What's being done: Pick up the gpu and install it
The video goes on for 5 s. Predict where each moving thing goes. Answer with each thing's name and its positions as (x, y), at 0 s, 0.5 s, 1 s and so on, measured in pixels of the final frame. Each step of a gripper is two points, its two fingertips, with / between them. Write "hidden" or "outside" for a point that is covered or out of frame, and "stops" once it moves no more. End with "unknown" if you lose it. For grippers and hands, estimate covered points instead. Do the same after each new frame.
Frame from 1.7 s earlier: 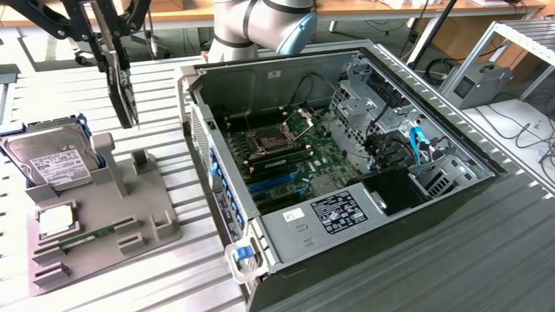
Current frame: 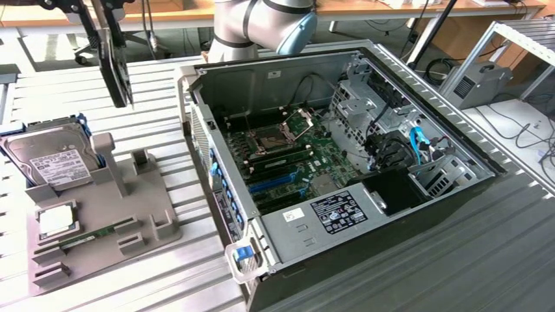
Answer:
black graphics card: (114, 67) (113, 59) (111, 52) (108, 44) (107, 37) (105, 30) (103, 23) (103, 24) (103, 26) (104, 29) (105, 32)
gripper: (116, 42)/(100, 45) (114, 33)/(97, 35) (112, 26)/(95, 28) (109, 17)/(92, 19) (107, 9)/(89, 11) (105, 1)/(87, 2) outside outside outside (104, 1)/(86, 3) (105, 3)/(86, 5)

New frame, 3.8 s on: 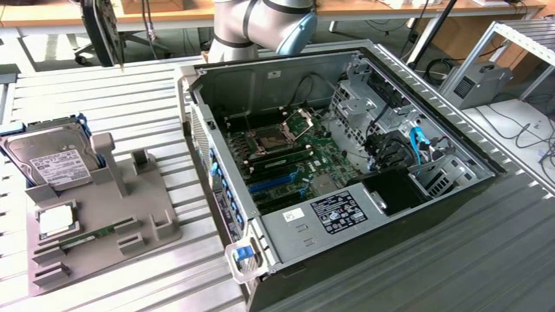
black graphics card: (103, 24) (104, 27) (104, 31) (105, 34) (105, 35) (106, 36) (106, 37) (107, 41) (108, 45) (109, 48) (109, 50)
gripper: outside (104, 1)/(86, 3) (105, 2)/(86, 4) (105, 4)/(86, 5) (105, 4)/(86, 6) (105, 5)/(87, 7) (106, 7)/(87, 9) (107, 11)/(89, 13) (108, 15)/(90, 17) (109, 19)/(91, 21) (110, 21)/(92, 24)

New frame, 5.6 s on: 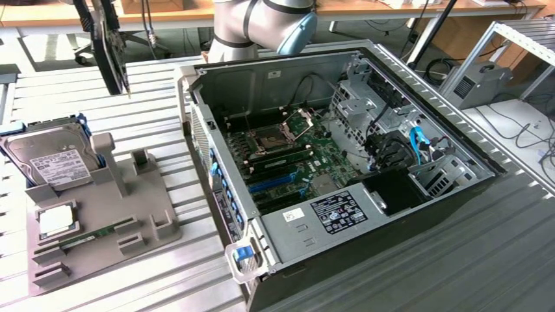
black graphics card: (110, 54) (111, 55) (111, 57) (112, 58) (112, 60) (112, 61) (113, 63) (113, 64) stops
gripper: (111, 25)/(93, 27) (111, 27)/(94, 29) (112, 28)/(95, 30) (112, 30)/(95, 32) (113, 32)/(96, 34) (113, 33)/(96, 36) (114, 35)/(97, 37) (114, 36)/(97, 38) stops

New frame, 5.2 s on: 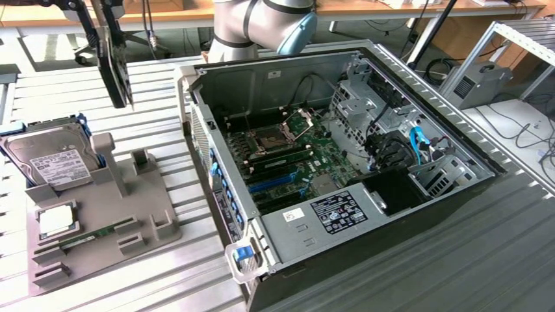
black graphics card: (114, 68) (114, 69) (115, 70) (115, 71) (116, 73) (117, 74) (117, 76) (118, 77) (118, 79) stops
gripper: (115, 40)/(99, 42) (116, 41)/(99, 44) (116, 43)/(100, 45) (116, 44)/(100, 46) (117, 45)/(100, 48) (117, 47)/(101, 49) (118, 48)/(101, 51) (118, 50)/(102, 52) (119, 51)/(103, 54) stops

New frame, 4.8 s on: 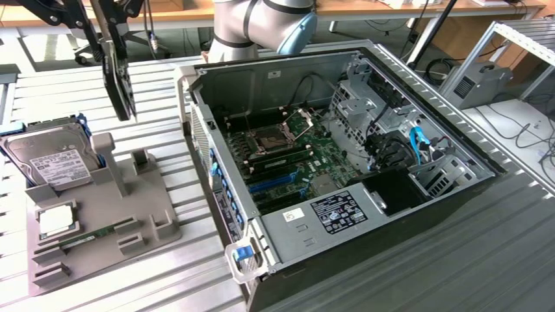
black graphics card: (119, 81) (120, 83) (122, 85) (124, 87) (125, 88) (126, 89) (127, 89) (129, 89) (131, 90) stops
gripper: (120, 55)/(104, 57) (121, 57)/(105, 59) (123, 59)/(108, 61) (125, 61)/(110, 63) (126, 63)/(110, 65) (126, 64)/(111, 66) (128, 64)/(113, 67) (130, 65)/(115, 67) (131, 65)/(116, 68) stops

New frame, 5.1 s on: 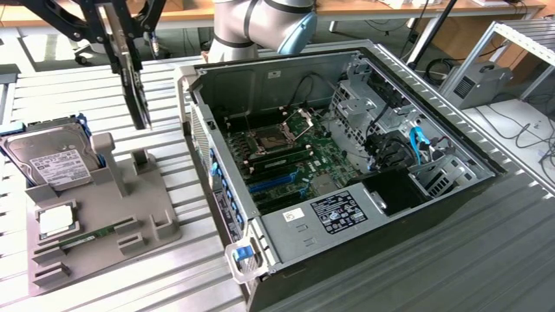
black graphics card: (134, 90) (136, 91) (137, 91) (139, 91) (140, 92) (142, 92) (143, 92) (145, 92) (147, 92) stops
gripper: (135, 66)/(120, 69) (137, 66)/(122, 69) (138, 67)/(123, 69) (139, 67)/(125, 70) (141, 68)/(126, 70) (142, 68)/(128, 70) (144, 69)/(129, 71) (146, 69)/(131, 72) (148, 69)/(133, 72) (150, 70)/(136, 72) (152, 70)/(138, 72)

